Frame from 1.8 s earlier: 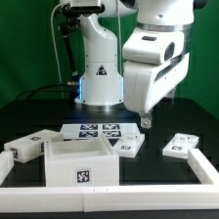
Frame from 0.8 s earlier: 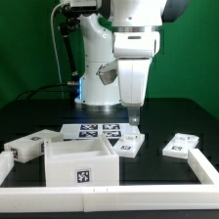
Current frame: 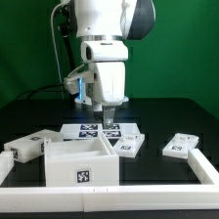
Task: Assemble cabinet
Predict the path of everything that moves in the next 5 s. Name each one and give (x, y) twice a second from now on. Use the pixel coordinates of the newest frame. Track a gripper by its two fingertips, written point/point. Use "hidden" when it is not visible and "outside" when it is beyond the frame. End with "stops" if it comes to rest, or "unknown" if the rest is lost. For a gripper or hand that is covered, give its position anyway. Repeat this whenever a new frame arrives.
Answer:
white cabinet body: (81, 164) (81, 164) (81, 164) (80, 164) (83, 161) (88, 159) (95, 160) (113, 166) (124, 172) (133, 172) (152, 172)
white cabinet door with handle: (129, 145) (129, 145) (129, 145) (129, 145) (129, 144) (128, 141) stops
gripper: (107, 127)/(98, 120) (93, 132)/(84, 124) (92, 144)/(84, 134) (97, 157)/(88, 145) (94, 154)/(89, 148) (91, 151)/(91, 150) (96, 151)/(96, 150) (116, 156)/(116, 155) (129, 160)/(129, 159) (143, 161)/(142, 161) (154, 160)/(154, 159)

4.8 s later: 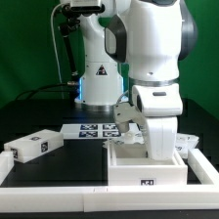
white cabinet body: (146, 172) (162, 172) (168, 172) stops
white cabinet door with handle: (181, 146) (181, 146) (181, 146) (181, 146) (181, 146) (181, 146) (181, 146) (181, 146) (181, 146) (185, 145) (186, 144)
gripper: (151, 160)/(150, 160) (164, 160)/(163, 159) (171, 160)/(170, 159) (173, 166)/(166, 151) (176, 141)/(172, 126) (189, 135)/(189, 124) (184, 132)/(190, 122) (189, 137)/(195, 126) (180, 143)/(186, 132) (183, 142)/(186, 137) (184, 140)/(185, 139)

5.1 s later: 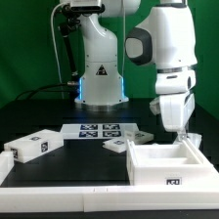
white cabinet body: (168, 172) (168, 172) (168, 172) (168, 172) (168, 172) (168, 172) (168, 172) (169, 172) (168, 172) (164, 172) (163, 172)
white cabinet door with handle: (186, 144) (182, 134) (175, 133) (167, 132) (164, 131) (165, 131) (167, 131) (167, 132) (171, 132) (166, 132) (165, 134)
gripper: (185, 140)/(185, 139) (181, 130)/(181, 129) (173, 129)/(173, 128) (162, 127)/(162, 126) (160, 127)/(160, 126) (162, 127)/(161, 126) (165, 126)/(165, 125) (164, 127)/(164, 126) (169, 127)/(169, 126) (164, 127)/(164, 126) (163, 128)/(163, 127)

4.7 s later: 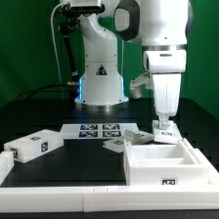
white cabinet body: (164, 172) (162, 172) (160, 172) (160, 172) (158, 172) (160, 171) stops
white cabinet door with handle: (166, 132) (164, 135) (162, 141) (163, 142) (162, 145) (170, 145) (175, 144) (175, 147) (174, 150) (176, 152) (176, 153)
gripper: (164, 127)/(164, 126) (162, 131)/(161, 130) (159, 136)/(158, 135) (159, 136)/(158, 135) (158, 141)/(157, 140) (164, 141)/(163, 139) (169, 140)/(169, 138) (171, 142)/(171, 140) (167, 150)/(167, 149) (169, 149)/(169, 147) (175, 148)/(172, 136)

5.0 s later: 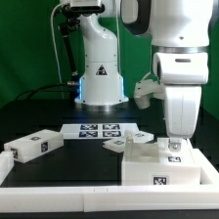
gripper: (175, 148)/(172, 136) (174, 131)/(175, 117) (169, 127)/(171, 114) (162, 124)/(166, 113) (149, 123)/(154, 116) (142, 123)/(151, 116) (133, 122)/(147, 116) (128, 123)/(143, 117) (116, 134)/(133, 126) (121, 142)/(137, 133) (126, 140)/(134, 136)

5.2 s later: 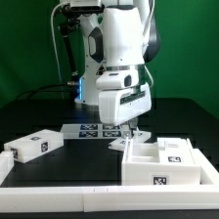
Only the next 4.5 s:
white cabinet door with handle: (176, 153) (176, 153) (176, 153) (176, 153) (176, 153) (175, 153) (175, 153) (173, 152) (170, 152) (170, 151)
white cabinet door with handle: (130, 140) (134, 139) (139, 133) (135, 131) (134, 131) (136, 131) (139, 132) (137, 134) (132, 135) (131, 135)
gripper: (129, 138)/(132, 136) (134, 136)/(135, 136) (140, 131)/(141, 131) (135, 128)/(136, 127) (134, 128)/(134, 127) (136, 127)/(136, 126) (139, 128)/(139, 127) (140, 130)/(140, 129) (132, 131)/(132, 130) (131, 131)/(131, 131)

